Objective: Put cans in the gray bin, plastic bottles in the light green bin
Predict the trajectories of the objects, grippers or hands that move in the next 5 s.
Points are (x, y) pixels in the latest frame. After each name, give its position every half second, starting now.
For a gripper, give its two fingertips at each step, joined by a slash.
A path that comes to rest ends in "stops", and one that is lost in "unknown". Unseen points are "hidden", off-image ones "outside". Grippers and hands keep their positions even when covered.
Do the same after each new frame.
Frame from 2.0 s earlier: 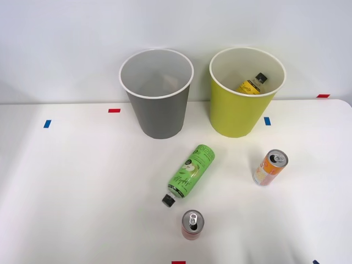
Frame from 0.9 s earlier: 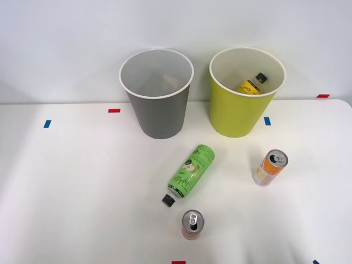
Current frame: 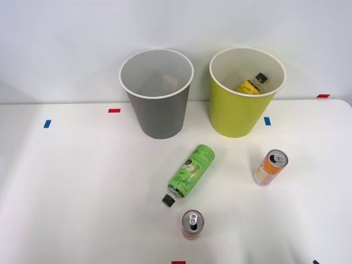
robot's right gripper: outside outside outside (265, 258)/(312, 254) (258, 221)/(302, 221) (254, 195)/(295, 196) (254, 171)/(293, 174) (253, 159)/(291, 162) (256, 154)/(283, 155) (269, 153)/(270, 153) (272, 154)/(273, 154)

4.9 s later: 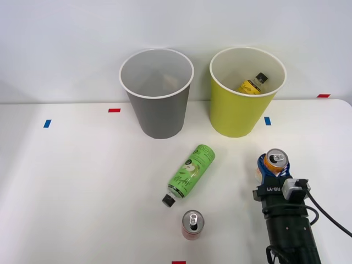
orange and white can: (272, 167) (275, 167) (271, 149) (248, 102) (213, 56) (176, 28) (152, 18) (144, 21) hidden hidden hidden
robot's right gripper: (271, 154)/(272, 154) (274, 155)/(275, 154) (273, 133)/(274, 132) (241, 70)/(242, 70) (203, 30)/(204, 30) (166, 4)/(168, 4) outside (136, 7)/(137, 7) (119, 9)/(150, 4) (141, 36)/(178, 20) (182, 85)/(220, 65)

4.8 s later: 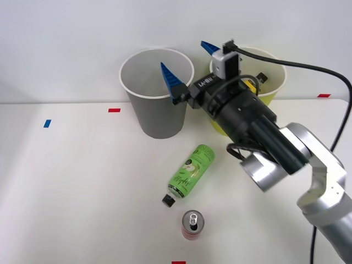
robot's right gripper: (165, 65)/(202, 46) (214, 118)/(252, 102) (265, 153)/(307, 147) (292, 164)/(336, 168) (291, 167)/(334, 176) (274, 179)/(320, 181) (271, 207)/(320, 208) (263, 223)/(309, 222) (259, 227)/(305, 225) (260, 232)/(306, 229) (260, 232)/(306, 229)

